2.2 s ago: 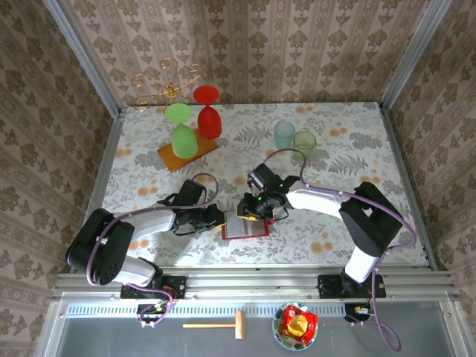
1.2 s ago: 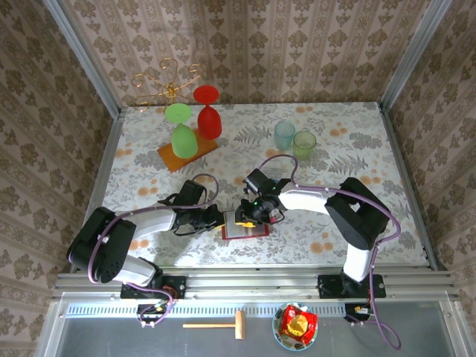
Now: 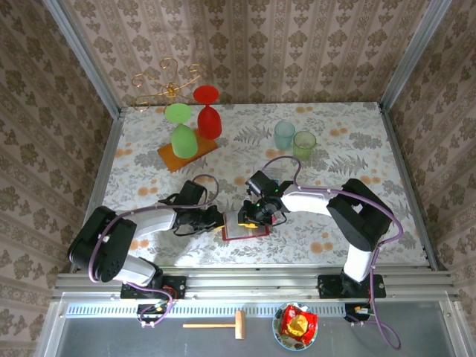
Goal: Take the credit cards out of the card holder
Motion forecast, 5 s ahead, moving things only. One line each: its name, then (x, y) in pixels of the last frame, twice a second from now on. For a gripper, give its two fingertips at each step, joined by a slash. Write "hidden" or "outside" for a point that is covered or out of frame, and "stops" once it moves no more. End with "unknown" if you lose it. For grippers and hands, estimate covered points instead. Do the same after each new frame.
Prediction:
robot's left gripper: (223, 224)/(224, 224) (222, 220)/(227, 218) (227, 221)/(233, 218) (231, 221)/(235, 218) (234, 218)/(240, 215) (244, 214)/(252, 211) (252, 216)/(261, 212) (250, 213)/(259, 209) (236, 216)/(245, 212) (225, 221)/(234, 217) (225, 221)/(232, 218)
robot's right gripper: (240, 223)/(246, 224) (241, 223)/(246, 224) (241, 221)/(246, 224) (242, 220)/(246, 223) (245, 217)/(250, 220) (264, 209)/(269, 212) (269, 208)/(274, 211) (267, 209)/(272, 211) (255, 216)/(259, 218) (247, 216)/(252, 218) (246, 218)/(250, 219)

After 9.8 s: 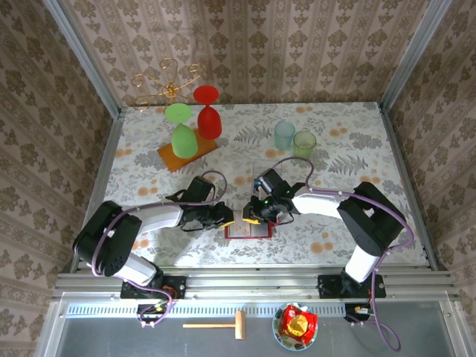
pale pink credit card: (240, 224) (241, 224) (242, 224) (242, 224) (242, 224) (242, 224) (242, 224) (244, 223) (246, 223) (249, 222) (251, 222)
robot's right gripper: (244, 218)/(247, 220) (245, 221)/(249, 222) (247, 221)/(250, 222) (247, 220)/(250, 222) (247, 218)/(250, 219) (248, 218)/(252, 219) (248, 220)/(251, 222) (246, 220)/(249, 221) (249, 218)/(250, 219) (258, 217)/(259, 217) (258, 216)/(259, 216)

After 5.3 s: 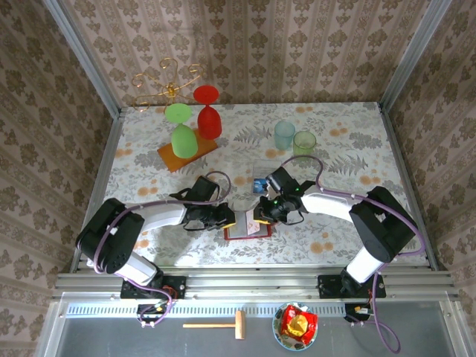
pale pink credit card: (253, 222) (253, 221) (254, 220) (262, 204) (271, 187) (273, 176) (272, 170) (270, 172) (269, 174) stops
robot's left gripper: (233, 223)/(235, 222) (233, 222)/(235, 222) (232, 221)/(234, 220) (228, 216)/(230, 215) (229, 221)/(231, 220) (227, 224)/(230, 222) (222, 218)/(225, 216) (218, 216)/(221, 214) stops
robot's right gripper: (255, 219)/(257, 220) (255, 218)/(258, 219) (257, 218)/(257, 218) (265, 205)/(265, 205) (278, 186)/(278, 186) (278, 172)/(278, 172) (271, 166)/(271, 166) (270, 169)/(270, 169) stops

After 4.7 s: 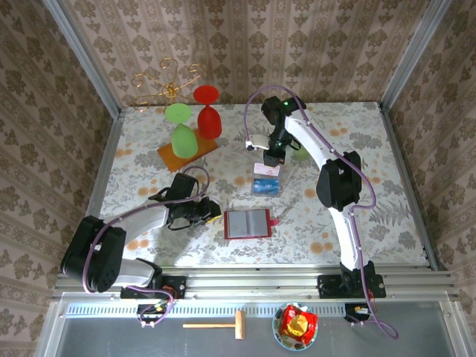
robot's left gripper: (218, 216)/(221, 214) (218, 217)/(221, 215) (218, 218)/(221, 215) (219, 214)/(222, 212) (223, 215)/(227, 213) (227, 218)/(229, 217) (226, 224)/(227, 224) stops
robot's right gripper: (268, 166)/(268, 166) (268, 173)/(268, 173) (268, 176)/(268, 174) (274, 167)/(275, 163) (265, 184)/(270, 181) (251, 200)/(253, 200) (249, 208)/(250, 208) (244, 212)/(247, 212) (238, 217)/(243, 218) (238, 221)/(244, 222) (239, 221)/(244, 222)

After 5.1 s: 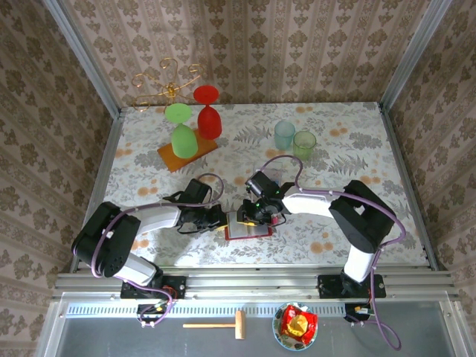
robot's left gripper: (226, 224)/(227, 224) (226, 224)/(227, 223) (225, 219)/(228, 218) (230, 220)/(236, 217) (234, 221)/(238, 219) (237, 216)/(243, 214) (249, 210)/(256, 207) (255, 215)/(263, 211) (254, 213)/(263, 210) (242, 212)/(250, 208) (235, 215)/(244, 212)
robot's right gripper: (239, 220)/(245, 222) (243, 219)/(249, 221) (244, 220)/(249, 221) (244, 219)/(248, 221) (244, 218)/(248, 220) (250, 214)/(255, 216) (269, 207)/(275, 208) (273, 210)/(279, 212) (273, 213)/(276, 214) (270, 214)/(272, 215) (276, 215)/(281, 216)

